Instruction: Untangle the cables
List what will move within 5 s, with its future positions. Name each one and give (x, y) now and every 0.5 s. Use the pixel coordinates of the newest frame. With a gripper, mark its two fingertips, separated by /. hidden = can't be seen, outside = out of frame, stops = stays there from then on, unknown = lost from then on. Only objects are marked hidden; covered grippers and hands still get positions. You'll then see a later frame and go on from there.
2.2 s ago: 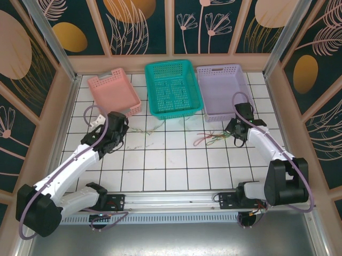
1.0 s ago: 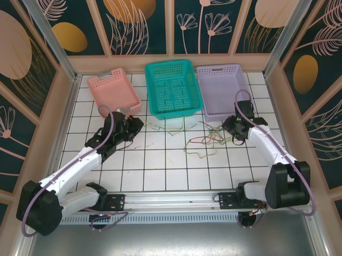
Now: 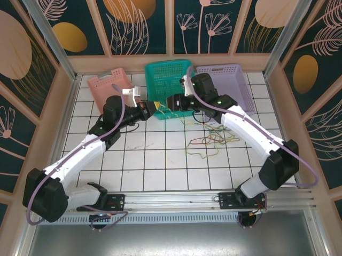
yellow cable: (177, 116) (180, 119) (180, 119) (181, 118) (186, 110) (194, 105) (186, 107) (185, 109) stops
robot's left gripper: (157, 104)/(158, 104) (162, 105)/(162, 105) (162, 104)/(162, 104) (164, 103)/(165, 103) (162, 100)/(166, 100) (166, 97)/(172, 95) (178, 99)/(183, 99) (181, 104)/(185, 104) (181, 103)/(186, 104) (183, 101)/(185, 101) (182, 105)/(186, 106)
robot's right gripper: (168, 102)/(176, 102) (168, 107)/(176, 105) (168, 113)/(176, 110) (173, 107)/(174, 107) (181, 100)/(181, 100) (193, 90)/(193, 90) (188, 91)/(188, 91) (186, 92)/(186, 92) (185, 93)/(185, 93) (185, 95)/(185, 95) (185, 96)/(185, 96)

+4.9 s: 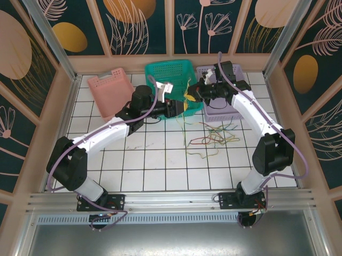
yellow cable: (185, 110) (185, 110) (186, 106) (184, 102) (182, 106) (183, 100) (188, 89) (189, 88) (189, 89) (196, 88) (227, 82)
robot's left gripper: (182, 104)/(187, 105) (183, 105)/(184, 105) (175, 105)/(176, 105) (170, 101)/(170, 101) (171, 113)/(171, 113) (177, 105)/(177, 105) (182, 95)/(182, 95) (183, 93)/(183, 93) (183, 95)/(183, 95) (183, 98)/(183, 98) (177, 96)/(185, 93)
robot's right gripper: (185, 95)/(185, 96) (185, 96)/(185, 96) (190, 102)/(190, 102) (201, 99)/(201, 99) (210, 92)/(210, 92) (198, 84)/(208, 76) (202, 85)/(215, 82) (209, 74)/(212, 86) (210, 64)/(207, 74) (208, 66)/(208, 66) (241, 46)/(241, 46)

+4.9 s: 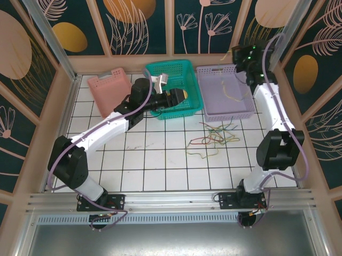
yellow cable: (228, 81) (224, 85) (220, 87) (215, 90) stops
red cable: (207, 137) (207, 137) (207, 137) (207, 137) (207, 137) (207, 137) (207, 136) (206, 132) (204, 129) (203, 126) (199, 125)
yellow cable: (210, 144) (210, 144) (210, 144) (210, 144) (210, 144) (210, 144) (210, 143) (209, 140) (209, 136) stops
green cable: (221, 131) (221, 131) (221, 131) (221, 131) (221, 131) (221, 131) (220, 131) (217, 129) (213, 127) (210, 126) (209, 126)
robot's left gripper: (178, 97)/(186, 94) (173, 94)/(181, 92) (169, 97)/(177, 94) (169, 98)/(177, 95) (168, 108)/(174, 105) (178, 132)/(184, 132) (181, 146)/(189, 146) (178, 146)/(189, 144) (185, 137)/(193, 134) (175, 127)/(187, 125) (178, 134)/(186, 129)
robot's right gripper: (232, 50)/(232, 50) (230, 66)/(230, 66) (213, 83)/(213, 83) (216, 74)/(222, 80) (231, 102)/(233, 105) (213, 136)/(218, 144) (209, 145)/(214, 149) (203, 142)/(203, 142) (197, 131)/(197, 132) (197, 124)/(197, 124) (196, 123)/(196, 123)

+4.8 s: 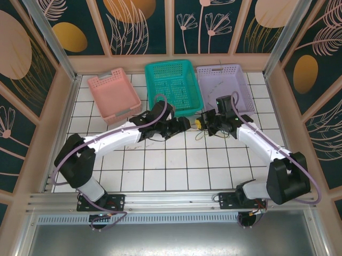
red cable: (202, 125) (196, 126) (191, 128) (186, 138) (190, 144) (198, 147) (208, 152) (216, 156) stops
yellow cable: (208, 133) (207, 134) (198, 131) (195, 133) (196, 132) (199, 129) (196, 125) (193, 122) (195, 124) (195, 128) (192, 132)
green cable: (209, 125) (207, 126) (199, 127) (195, 130) (199, 132) (209, 132) (215, 131) (216, 130) (217, 131) (216, 131) (213, 131)
robot's left gripper: (178, 132)/(189, 126) (183, 130)/(183, 129) (179, 125)/(179, 124) (182, 126)/(182, 126) (181, 129)/(181, 129) (179, 122)/(180, 122) (155, 101)/(156, 100) (150, 106)/(150, 106) (165, 109)/(165, 109) (160, 115)/(160, 115) (156, 122)/(156, 122)
robot's right gripper: (196, 123)/(196, 123) (197, 125)/(198, 125) (206, 122)/(208, 131) (206, 128)/(209, 138) (210, 132)/(210, 133) (220, 131)/(220, 132) (232, 133)/(233, 134) (229, 130)/(230, 131) (229, 129)/(230, 133) (227, 126)/(234, 137) (215, 152)/(221, 157)

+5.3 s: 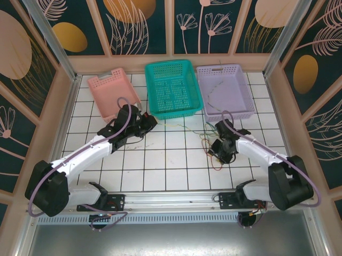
red cable: (216, 156) (215, 157) (222, 122) (218, 93) (206, 93) (192, 98) (187, 98) (185, 98) (184, 95) (184, 93) (185, 90)
yellow cable: (192, 132) (192, 132) (193, 133) (194, 132) (192, 134) (189, 137) stops
robot's left gripper: (156, 122)/(156, 121) (156, 122)/(157, 122) (151, 125)/(151, 125) (150, 125)/(157, 120) (160, 97)/(167, 89) (174, 91)/(178, 85) (174, 92)/(177, 89) (175, 89)/(175, 89) (172, 86)/(172, 86) stops
robot's right gripper: (211, 155)/(217, 160) (216, 154)/(217, 155) (230, 120)/(230, 120) (232, 92)/(232, 92) (210, 92)/(210, 92) (198, 97)/(198, 97) (194, 97)/(194, 97) (191, 100)/(192, 101) (200, 106)/(202, 116) (191, 101)/(189, 111) (189, 105)/(189, 105)

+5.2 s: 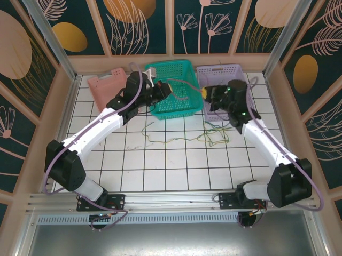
red cable: (185, 89) (189, 78) (191, 71) (187, 51) (179, 69) (176, 83) (174, 95) stops
robot's left gripper: (170, 89)/(170, 89) (179, 103)/(179, 103) (185, 101)/(186, 101) (159, 100)/(172, 99) (142, 109)/(154, 105) (142, 112)/(153, 108) (158, 122)/(165, 119) (166, 137)/(179, 139) (168, 136)/(180, 141) (165, 136)/(177, 142) (166, 131)/(179, 140)
robot's right gripper: (203, 90)/(203, 91) (207, 58)/(207, 58) (196, 48)/(196, 48) (197, 34)/(197, 34) (180, 69)/(180, 69) (178, 84)/(187, 90) (207, 88)/(216, 95) (210, 138)/(218, 143) (205, 139)/(213, 142) (209, 141)/(209, 141) (213, 140)/(213, 140)

